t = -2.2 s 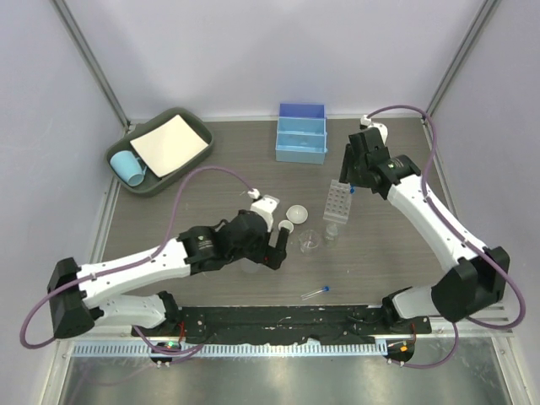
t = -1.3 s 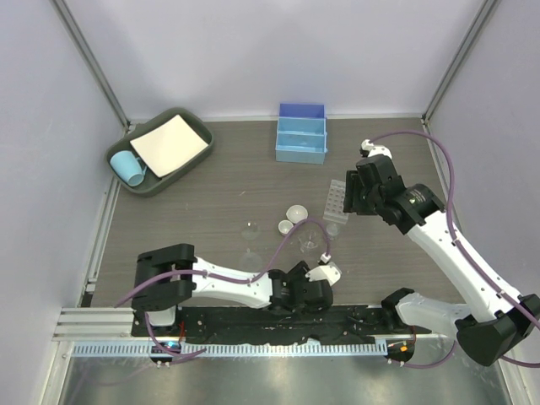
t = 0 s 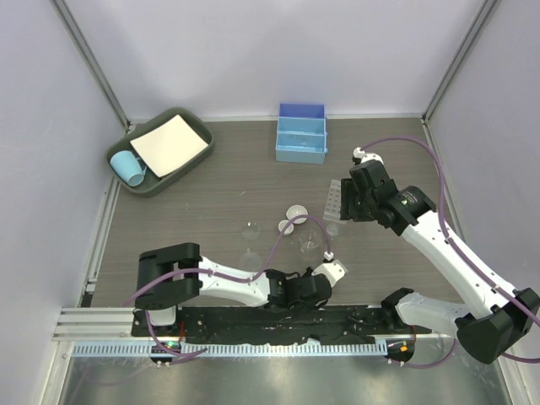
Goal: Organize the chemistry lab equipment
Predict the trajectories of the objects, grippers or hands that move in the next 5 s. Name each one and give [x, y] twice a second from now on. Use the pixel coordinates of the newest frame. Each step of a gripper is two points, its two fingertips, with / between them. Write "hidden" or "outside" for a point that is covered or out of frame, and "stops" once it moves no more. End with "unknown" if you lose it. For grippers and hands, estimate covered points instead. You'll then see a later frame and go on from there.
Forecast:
robot's left gripper: [315, 295]/[316, 295] [301, 277]/[301, 278] [298, 278]/[298, 279] [298, 282]/[299, 282] [297, 279]/[297, 280] [296, 279]/[296, 280] [296, 277]/[296, 281] [289, 249]/[302, 265] [252, 231]/[278, 241] [247, 235]/[274, 244] [247, 236]/[274, 245]
robot's right gripper: [342, 212]/[358, 211] [346, 216]/[362, 216] [322, 257]/[330, 254] [310, 269]/[316, 267] [303, 276]/[307, 275] [303, 274]/[306, 273] [303, 272]/[304, 272] [304, 250]/[306, 250] [336, 204]/[338, 204] [352, 197]/[354, 197] [354, 195]/[356, 195]

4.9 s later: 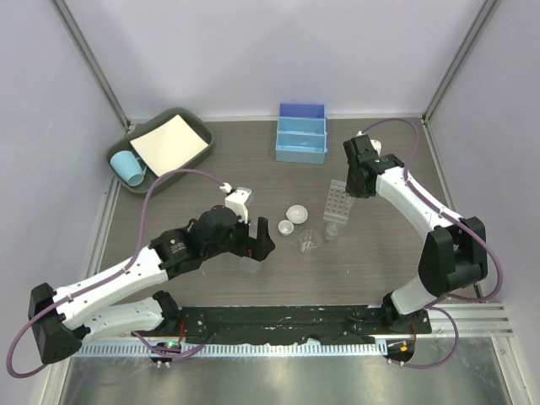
clear test tube rack: [338, 202] [338, 202] [338, 202] [338, 203] [338, 203] [338, 203] [340, 205] [352, 207] [374, 207] [390, 209] [396, 209]
robot's right gripper: [354, 195]/[357, 195] [352, 192]/[354, 193] [351, 196]/[353, 197] [349, 199]/[353, 199] [342, 188]/[358, 190] [312, 184]/[333, 184] [305, 199]/[325, 199] [312, 208]/[335, 208] [336, 201]/[359, 205] [358, 197]/[381, 204] [356, 193]/[380, 200]

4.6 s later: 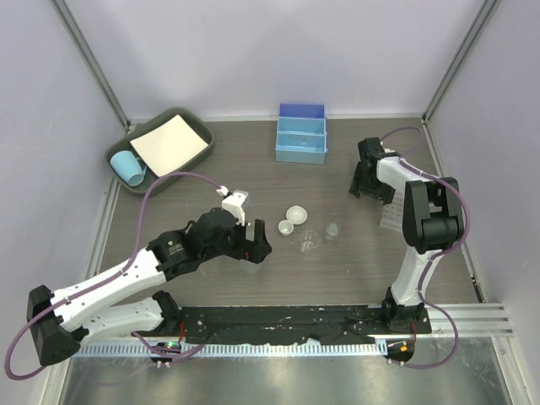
blue three-compartment organizer: [301, 133] [301, 133] [301, 133] [301, 133] [301, 133] [302, 135] [306, 143] [302, 154] [287, 166] [279, 172] [279, 173]
robot's right gripper: [360, 197]/[384, 204] [347, 174]/[372, 181] [311, 136]/[334, 146] [291, 117]/[309, 132] [279, 126]/[296, 142] [277, 132]/[295, 146] [291, 155]/[313, 163] [296, 175]/[320, 173] [280, 196]/[301, 181] [277, 178]/[300, 162] [266, 168]/[294, 166]

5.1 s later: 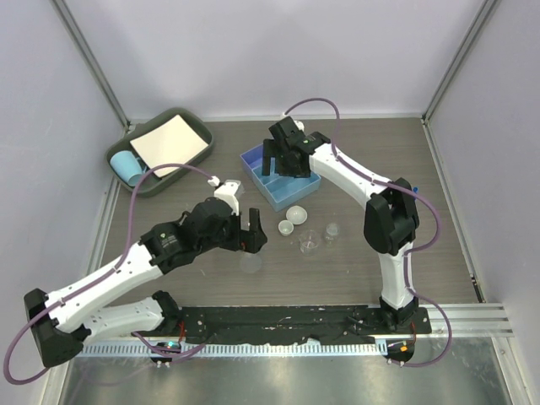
blue three-compartment organizer: [279, 173] [278, 172] [276, 172] [273, 168] [279, 162] [290, 166] [294, 172] stops
robot's left gripper: [237, 232]/[266, 238] [231, 233]/[259, 239] [229, 234]/[257, 241] [227, 236]/[255, 243] [227, 237]/[255, 244] [227, 238]/[255, 245] [226, 239]/[254, 244] [225, 239]/[253, 244] [224, 241]/[251, 248] [227, 247]/[252, 255] [229, 247]/[255, 255]
robot's right gripper: [267, 174]/[294, 176] [265, 166]/[290, 173] [278, 173]/[292, 177] [283, 170]/[283, 170] [291, 165]/[292, 165] [302, 166]/[302, 167] [303, 176]/[315, 180] [315, 149]/[332, 152] [335, 213]/[356, 208] [333, 234]/[353, 230] [317, 242]/[337, 236]

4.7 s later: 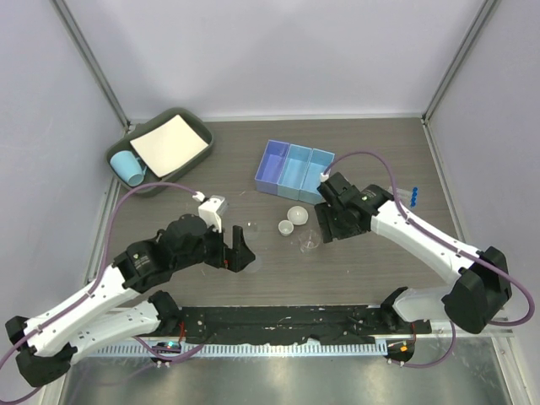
clear glass beaker: [310, 241] [310, 241] [310, 241] [308, 241] [301, 229] [294, 216] [301, 190] [314, 159] [319, 158] [319, 162] [318, 165]
robot's right gripper: [327, 240]/[347, 235] [307, 246]/[327, 239] [293, 246]/[311, 238] [296, 244]/[304, 240] [303, 241]/[303, 241] [289, 222]/[289, 222] [300, 168]/[301, 168] [312, 154]/[312, 154] [317, 156]/[318, 155] [316, 166]/[316, 166] [314, 167]/[315, 166]

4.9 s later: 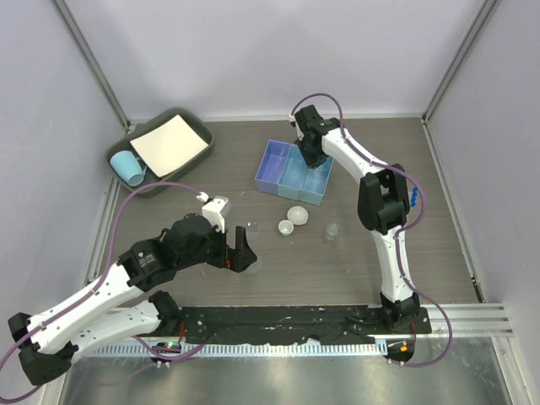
robot's right gripper: [314, 167]/[315, 166] [312, 166]/[319, 164] [307, 153]/[322, 149] [319, 198]/[349, 189] [332, 195]/[365, 193] [321, 230]/[349, 224] [317, 237]/[343, 232] [317, 238]/[339, 233] [320, 238]/[339, 235] [323, 240]/[339, 237] [316, 212]/[332, 209]

